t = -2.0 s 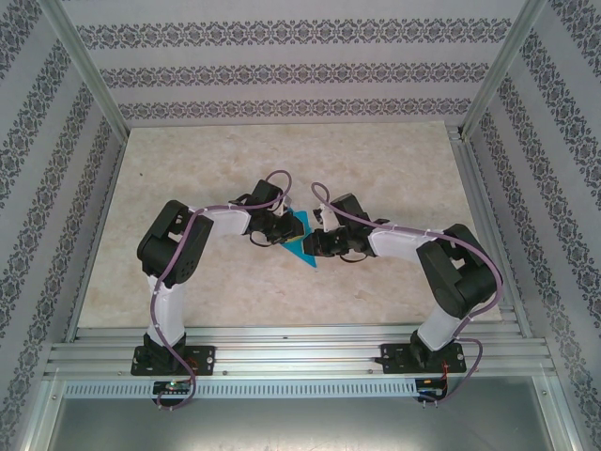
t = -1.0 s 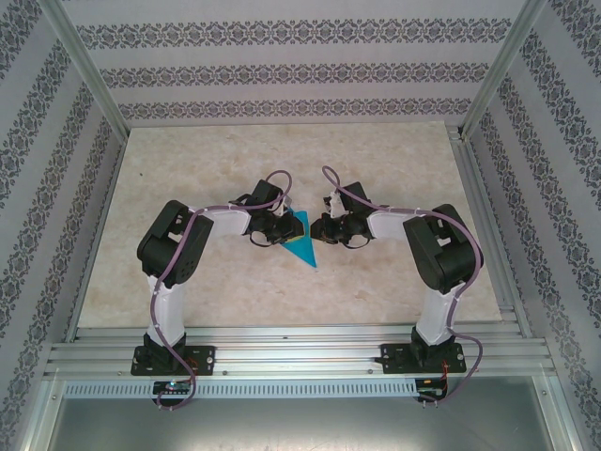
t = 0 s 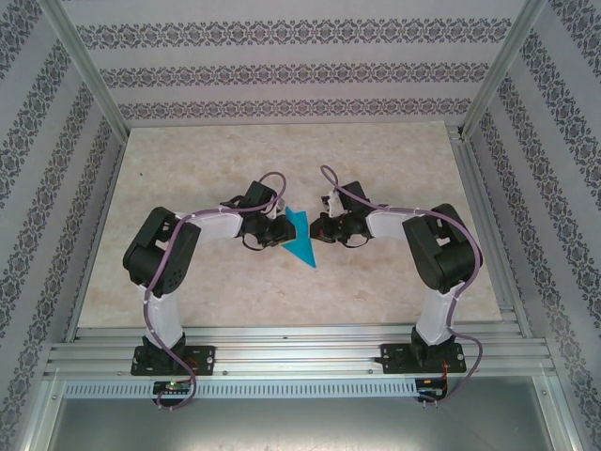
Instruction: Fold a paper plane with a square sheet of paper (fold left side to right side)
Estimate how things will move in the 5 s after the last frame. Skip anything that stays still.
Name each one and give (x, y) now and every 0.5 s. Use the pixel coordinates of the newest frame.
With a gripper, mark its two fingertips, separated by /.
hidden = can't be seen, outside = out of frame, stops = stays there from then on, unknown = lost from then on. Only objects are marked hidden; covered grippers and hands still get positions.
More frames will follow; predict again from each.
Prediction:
robot's right gripper: (308, 236)/(308, 236) (302, 239)/(304, 240) (292, 239)/(295, 239) (296, 239)/(297, 239) (298, 240)/(298, 240) (303, 240)/(303, 240) (305, 240)/(305, 240) (306, 240)/(307, 240) (299, 233)/(301, 234) (294, 230)/(297, 231) (293, 228)/(297, 229)

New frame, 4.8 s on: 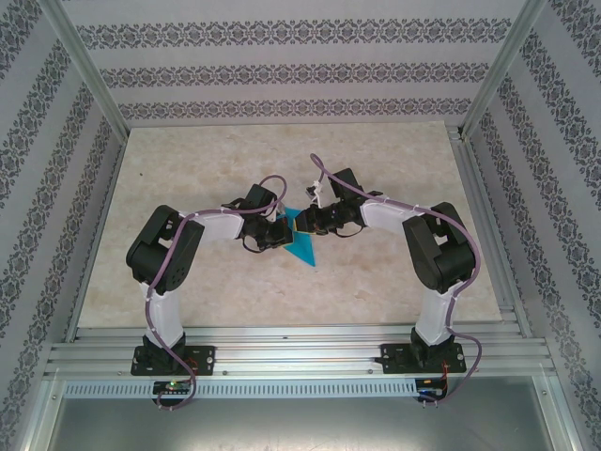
robot's left gripper: (291, 243)/(292, 243) (291, 243)/(292, 243) (291, 243)/(292, 243) (291, 243)/(292, 243) (291, 243)/(292, 243) (291, 243)/(292, 243) (291, 243)/(292, 243) (291, 243)/(292, 243) (291, 243)/(292, 243) (291, 243)/(293, 242) (298, 234)/(299, 233)
robot's right gripper: (293, 229)/(297, 230) (290, 229)/(297, 230) (290, 232)/(298, 232) (289, 232)/(294, 232) (295, 229)/(295, 229) (301, 228)/(301, 228) (306, 232)/(306, 232) stops

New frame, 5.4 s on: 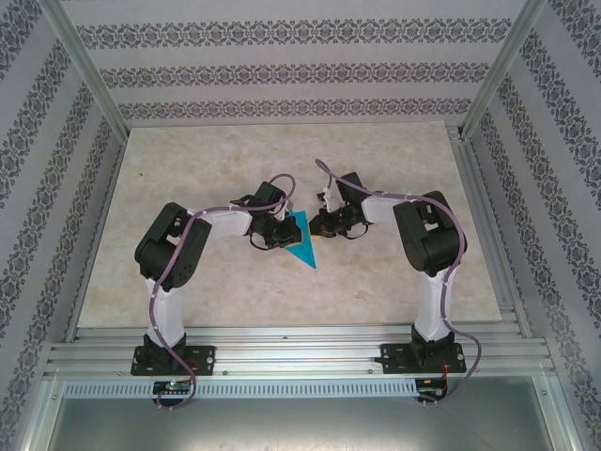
robot's right gripper: (308, 234)/(308, 234) (312, 229)/(317, 229) (306, 250)/(312, 251) (306, 254)/(309, 254) (309, 253)/(309, 253) stops

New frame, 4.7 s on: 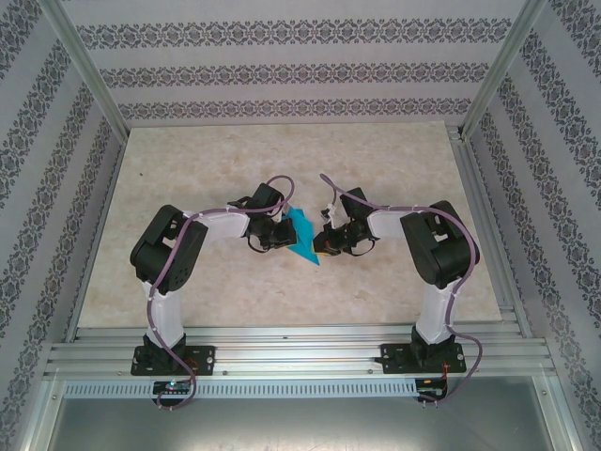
robot's left gripper: (293, 244)/(294, 243) (296, 238)/(300, 237) (312, 230)/(316, 229) (305, 235)/(309, 233) (301, 234)/(305, 233) (301, 235)/(305, 234) (302, 235)/(305, 234) (302, 235)/(304, 234) (292, 232)/(295, 231) (276, 223)/(280, 222) (310, 229)/(313, 229)

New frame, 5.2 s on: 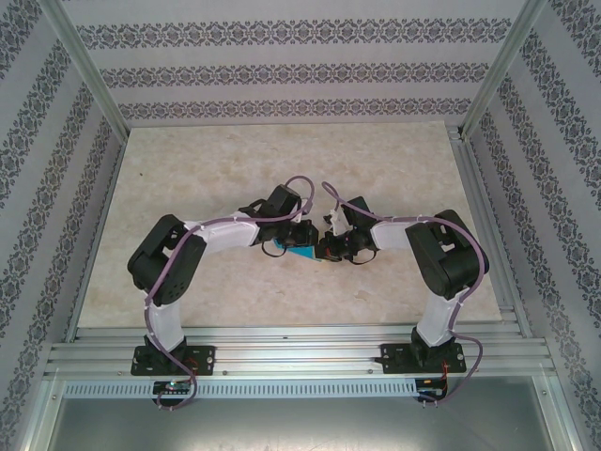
robot's left gripper: (314, 242)/(317, 242) (313, 240)/(316, 239) (311, 243)/(313, 242) (307, 244)/(310, 244) (304, 242)/(308, 241) (300, 236)/(304, 235) (286, 224)/(289, 223) (267, 209)/(271, 208) (231, 207)/(241, 204) (257, 229)/(267, 222) (279, 228)/(287, 222)
robot's right gripper: (313, 259)/(313, 259) (313, 259)/(313, 259) (314, 259)/(314, 259) (314, 259)/(314, 259) (314, 260)/(314, 260) (312, 258)/(312, 258) (312, 258)/(312, 258) (311, 258)/(311, 258) (317, 259)/(319, 260) (331, 236)/(338, 237) (353, 236)/(362, 237)

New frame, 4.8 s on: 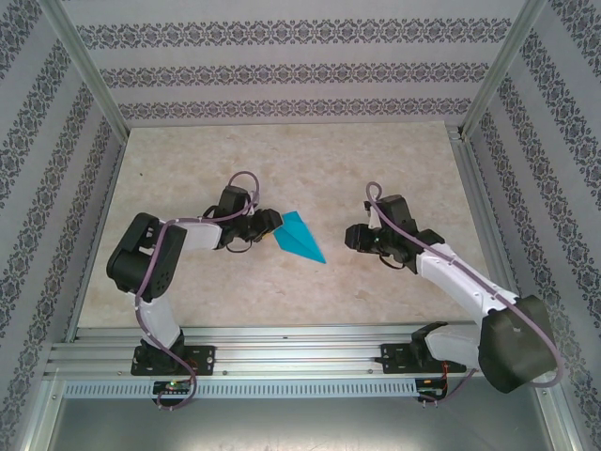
blue folded paper: (297, 236) (298, 236) (300, 234) (303, 222) (306, 211) (310, 199) (311, 206) (316, 209) (325, 203) (329, 200) (318, 217)
robot's left gripper: (274, 230)/(282, 223) (285, 226)/(292, 220) (295, 216)/(296, 216) (298, 182)/(298, 182) (299, 187)/(299, 188) (304, 192)/(304, 193) (308, 195)/(308, 195) (306, 189)/(309, 197) (244, 191)/(267, 199) (189, 225)/(218, 218) (187, 232)/(217, 223)
robot's right gripper: (346, 238)/(355, 239) (359, 236)/(370, 238) (361, 228)/(388, 230) (342, 230)/(355, 230) (318, 237)/(324, 228) (311, 238)/(315, 231) (310, 238)/(311, 234) (315, 240)/(315, 240) (332, 229)/(332, 229) (346, 227)/(346, 227) (336, 239)/(336, 239)

